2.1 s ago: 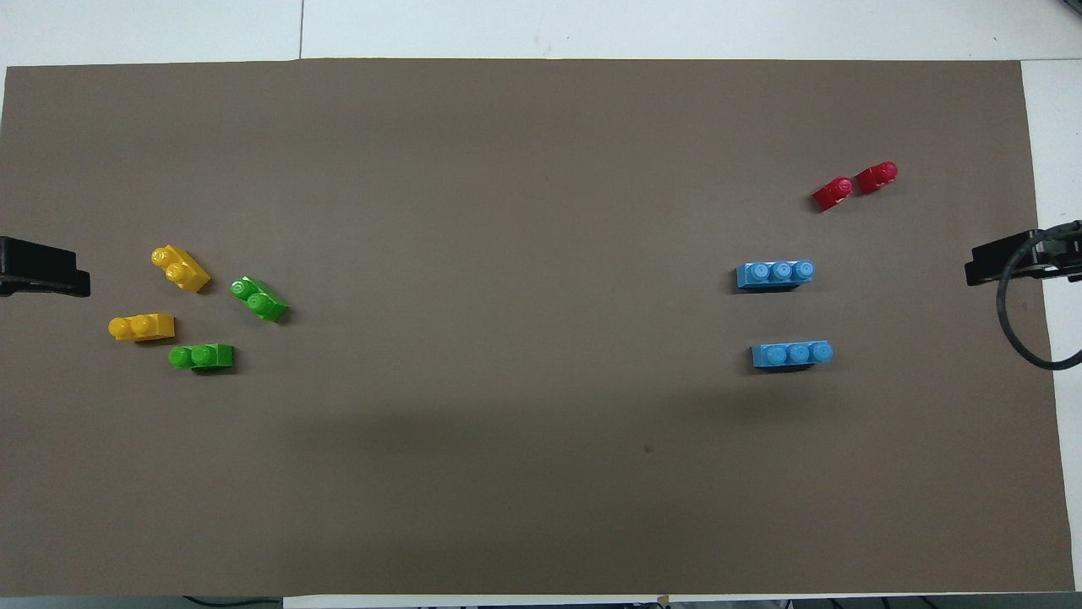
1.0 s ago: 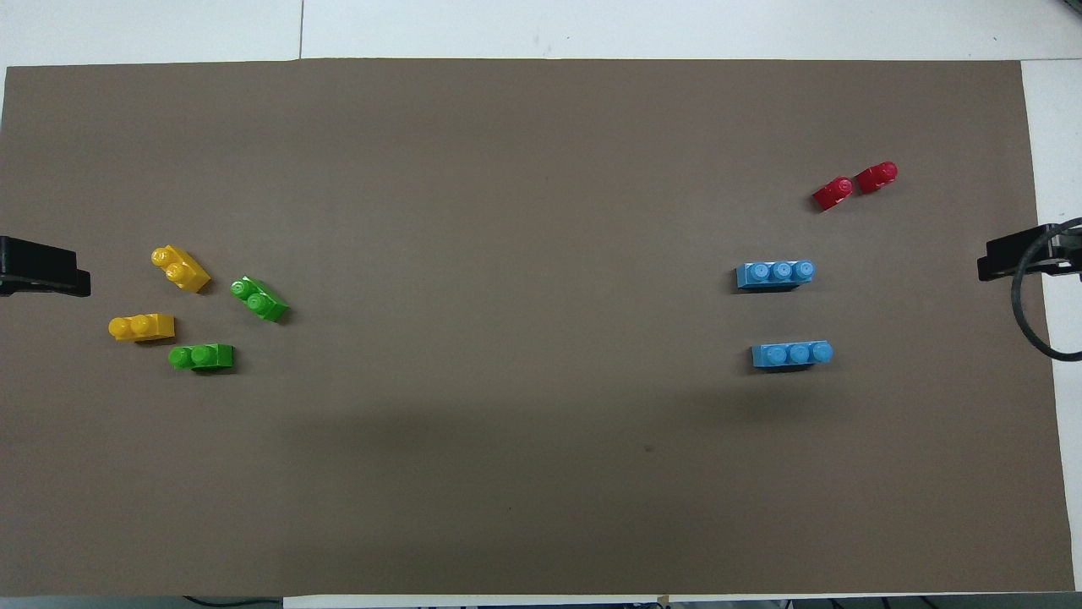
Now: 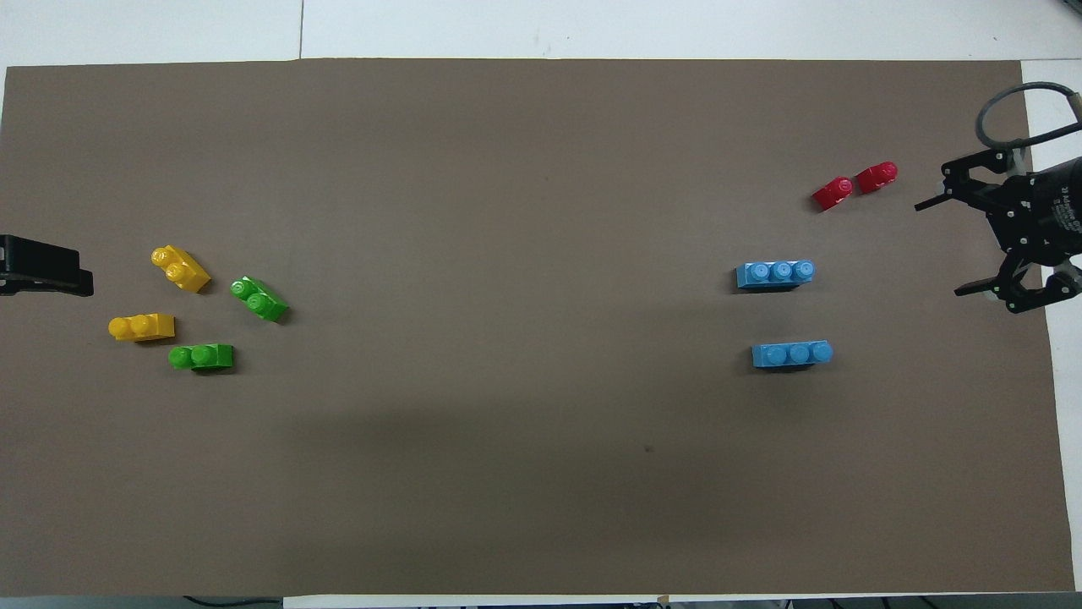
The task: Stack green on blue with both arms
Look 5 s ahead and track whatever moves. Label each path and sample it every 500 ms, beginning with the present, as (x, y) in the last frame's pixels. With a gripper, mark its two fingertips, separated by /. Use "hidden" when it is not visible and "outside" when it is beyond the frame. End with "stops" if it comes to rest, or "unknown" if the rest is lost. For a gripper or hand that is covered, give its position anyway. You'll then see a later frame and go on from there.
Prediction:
blue brick: (774, 274) (774, 274) (774, 274) (774, 274) (774, 274) (774, 274) (774, 274) (774, 274) (774, 274) (764, 266) (686, 248)
robot's left gripper: (80, 283)/outside (99, 272)/(3, 300) (138, 282)/(56, 322) (171, 282)/(100, 327) (188, 269)/(134, 326) (209, 260)/(168, 319) (235, 273)/(195, 329) (247, 265)/(211, 318) (252, 258)/(218, 310) (260, 265)/(226, 316) (264, 270)/(232, 319)
robot's right gripper: (960, 284)/(923, 207) (910, 262)/(891, 188) (855, 268)/(842, 200) (820, 291)/(806, 229) (815, 293)/(802, 232) (808, 291)/(797, 233) (793, 290)/(785, 236) (785, 284)/(779, 247) (795, 283)/(789, 246) (786, 276)/(783, 255) (701, 252)/(700, 228)

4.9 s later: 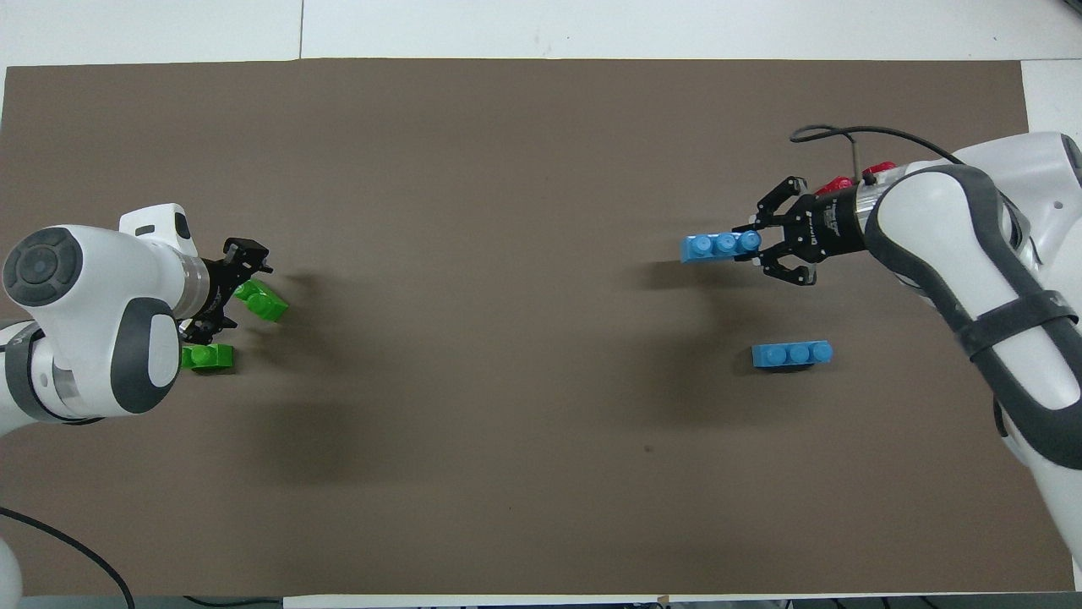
blue brick: (722, 247) (551, 252) (534, 298) (536, 314) stops
green brick: (259, 299) (260, 301) (259, 304) (261, 298) (283, 273) (369, 268) (445, 292) (493, 306) (521, 303) hidden hidden
robot's left gripper: (262, 267)/(230, 318) (265, 271)/(236, 317) (261, 280)/(244, 308) (258, 284)/(247, 302) (277, 250)/(267, 272) (368, 254)/(363, 278) (436, 278)/(434, 303) (486, 294)/(487, 319) (519, 291)/(520, 315) stops
robot's right gripper: (734, 255)/(732, 232) (573, 260)/(575, 236) (547, 314)/(547, 292) (554, 324)/(553, 302) stops

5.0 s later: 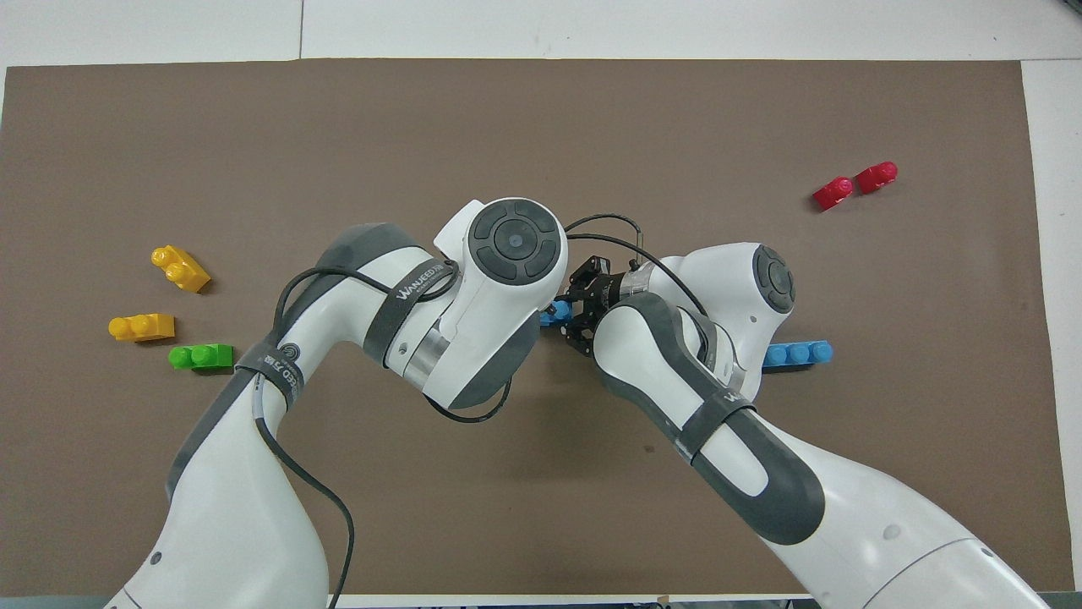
robot's left gripper: (514, 289)/(515, 312) (515, 292)/(516, 315) (519, 294)/(520, 316) (516, 283)/(517, 324) (500, 254)/(501, 319) (444, 222)/(436, 293) (343, 197)/(317, 271) (218, 205)/(167, 276) (110, 240)/(29, 284) (93, 276)/(1, 289) (74, 276)/outside
robot's right gripper: (555, 323)/(557, 302) (555, 323)/(557, 302) (555, 323)/(557, 302) (555, 323)/(557, 302) (556, 323)/(557, 301) (566, 339)/(571, 281) (603, 315)/(612, 257) (690, 285)/(687, 218) (818, 262)/(779, 194) (947, 274)/(867, 238) (1020, 283)/(927, 276)

